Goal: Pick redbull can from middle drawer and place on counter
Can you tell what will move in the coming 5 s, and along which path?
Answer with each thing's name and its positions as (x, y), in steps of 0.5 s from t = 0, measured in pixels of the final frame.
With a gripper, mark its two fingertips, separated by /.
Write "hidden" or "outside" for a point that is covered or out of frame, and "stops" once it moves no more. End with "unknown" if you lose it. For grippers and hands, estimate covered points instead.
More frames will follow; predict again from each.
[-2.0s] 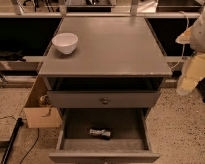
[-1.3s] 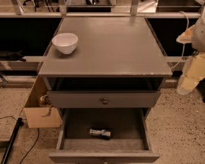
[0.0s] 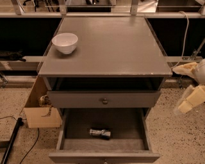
robot gripper: (173, 70)/(176, 113) (167, 78)/(171, 119) (160, 85)/(162, 123) (151, 92)/(153, 128) (148, 101)/(147, 135) (146, 108)/(142, 140) (144, 113)/(139, 143) (138, 113)/(135, 142) (136, 113)/(134, 142) (135, 113)/(131, 144) (130, 113)/(124, 144)

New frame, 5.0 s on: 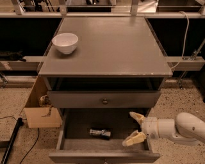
robot gripper: (130, 113)/(124, 144) (125, 112)/(117, 141) (121, 111)/(111, 138) (118, 112)/(108, 137) (115, 112)/(104, 136) (110, 113)/(100, 137) (106, 114)/(95, 137) (108, 114)/(97, 138) (110, 115)/(98, 139) (110, 116)/(98, 139) (107, 118)/(97, 139)

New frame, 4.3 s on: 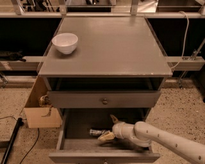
redbull can: (100, 133) (100, 133) (100, 133) (100, 133) (100, 133) (100, 133) (104, 131) (111, 129) (118, 127) (126, 123) (135, 119)
robot gripper: (111, 115)/(98, 139) (108, 118)/(97, 139) (105, 120)/(96, 138) (103, 122)/(96, 137) (101, 124)/(96, 136) (100, 126)/(96, 136) (104, 126)/(100, 134) (111, 123)/(107, 132) (118, 122)/(114, 131) (126, 118)/(123, 127) (134, 113)/(131, 123)

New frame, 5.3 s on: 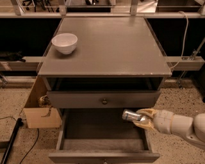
redbull can: (137, 118) (141, 114) (143, 112) (142, 106) (140, 91) (138, 76) (134, 67) (126, 61) (118, 59) (115, 58) (115, 56)
robot gripper: (136, 111)/(133, 122) (141, 108)/(138, 120) (143, 106)/(139, 118) (142, 99)/(139, 112) (140, 84)/(137, 97) (137, 69)/(135, 82) (133, 60)/(131, 73) (125, 55)/(124, 66) (118, 53)/(116, 63) (115, 51)/(113, 62) (114, 49)/(113, 60)

